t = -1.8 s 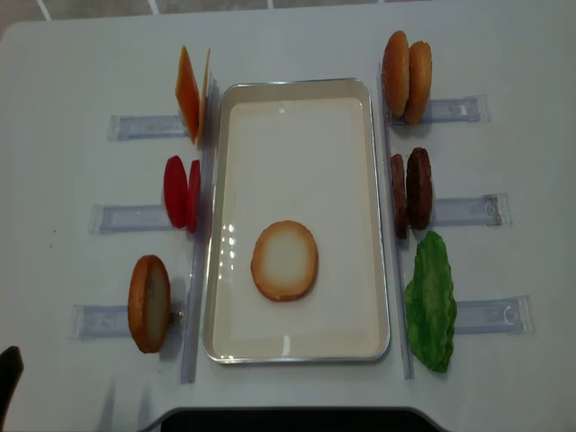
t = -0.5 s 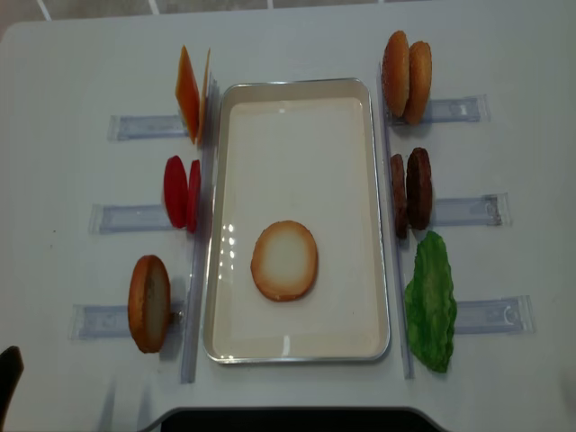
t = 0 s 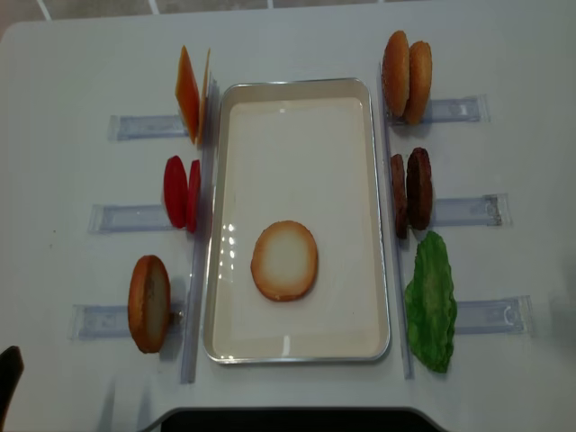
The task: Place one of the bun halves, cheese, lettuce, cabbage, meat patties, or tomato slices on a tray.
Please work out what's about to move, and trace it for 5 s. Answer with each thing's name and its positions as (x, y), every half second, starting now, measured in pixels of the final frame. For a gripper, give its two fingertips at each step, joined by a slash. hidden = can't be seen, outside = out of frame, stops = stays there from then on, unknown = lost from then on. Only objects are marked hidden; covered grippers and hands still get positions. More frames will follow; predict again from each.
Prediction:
green lettuce leaf: (433, 296) (433, 296) (433, 296) (433, 296) (433, 296) (433, 296) (433, 296) (433, 296) (433, 296) (428, 297) (430, 277)
right gripper: outside outside outside (515, 270)/(554, 299) (462, 288)/(509, 321) (425, 270)/(468, 300) (397, 257)/(438, 284) (395, 261)/(436, 288) (390, 267)/(434, 291) (388, 269)/(419, 279) (398, 248)/(418, 255)

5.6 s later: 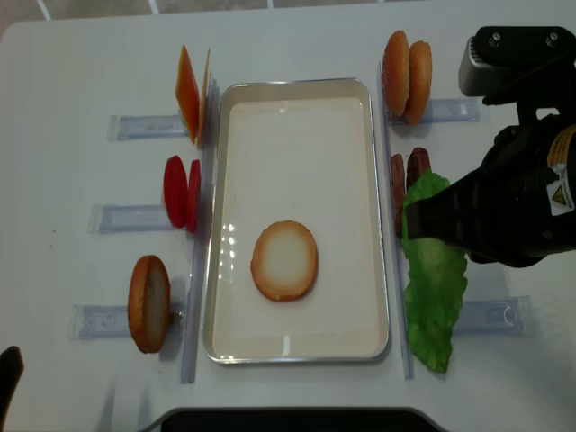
green lettuce leaf: (434, 251) (328, 273) (221, 295) (255, 243) (254, 251) (262, 259) (266, 261) (270, 260) (273, 261) (276, 263) (277, 265)
right gripper: (409, 221)/(422, 227) (320, 247)/(329, 244) (232, 274)/(236, 261) (265, 226)/(271, 218) (265, 232)/(271, 223) (271, 242)/(276, 234) (277, 243)/(282, 236) (282, 241)/(287, 237) (295, 238)/(304, 236) (318, 233)/(337, 233) (373, 216)/(397, 219)

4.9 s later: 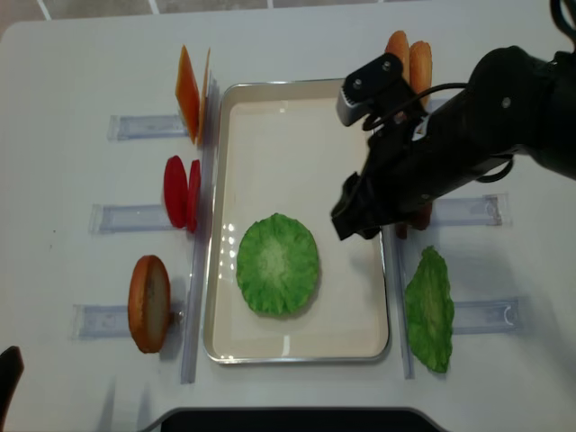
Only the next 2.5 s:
right gripper: (337, 229)/(364, 230) (558, 152)/(567, 158) outside outside outside outside

